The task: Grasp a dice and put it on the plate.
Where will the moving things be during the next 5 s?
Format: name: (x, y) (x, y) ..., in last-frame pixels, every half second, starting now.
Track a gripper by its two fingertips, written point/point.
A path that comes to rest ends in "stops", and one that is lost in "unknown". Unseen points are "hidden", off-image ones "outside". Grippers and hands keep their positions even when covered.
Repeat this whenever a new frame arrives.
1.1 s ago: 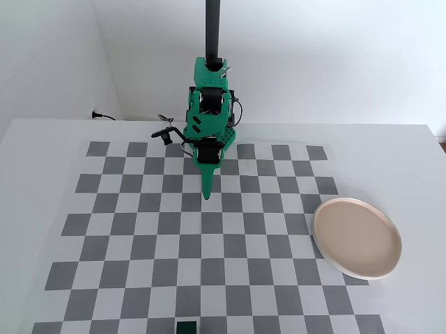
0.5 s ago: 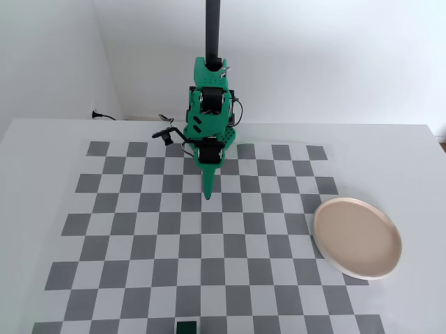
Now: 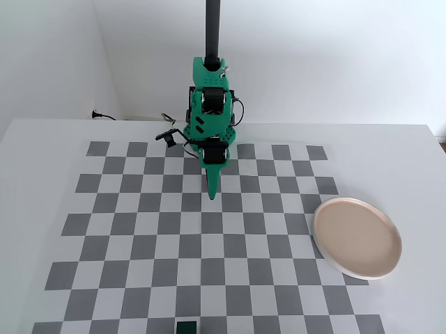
dark green cube: (186, 329) (186, 329) (186, 329) (186, 329) (186, 329) (186, 329) (186, 329) (186, 329) (186, 329) (186, 329) (203, 322)
gripper: (210, 200)/(210, 200) (213, 202)/(213, 202) (210, 203)/(210, 203) (200, 205)/(215, 206) (192, 217)/(214, 220) (186, 249)/(211, 252) (180, 294)/(206, 298) (172, 319)/(198, 324) (176, 328)/(201, 331) outside outside

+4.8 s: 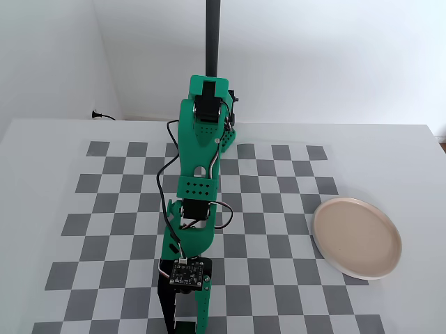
dark green cube: (185, 329) (229, 312) (291, 275) (338, 244) (348, 229) (352, 225) (355, 231) stops
gripper: outside (204, 330)/(221, 330) (289, 280)/(304, 274) (342, 251)/(353, 242) (363, 232)/(370, 223) (353, 233)/(360, 224) (355, 241)/(367, 225) (364, 226)/(377, 210) (355, 200)/(368, 188) (309, 178)/(311, 177) (263, 173)/(263, 173)

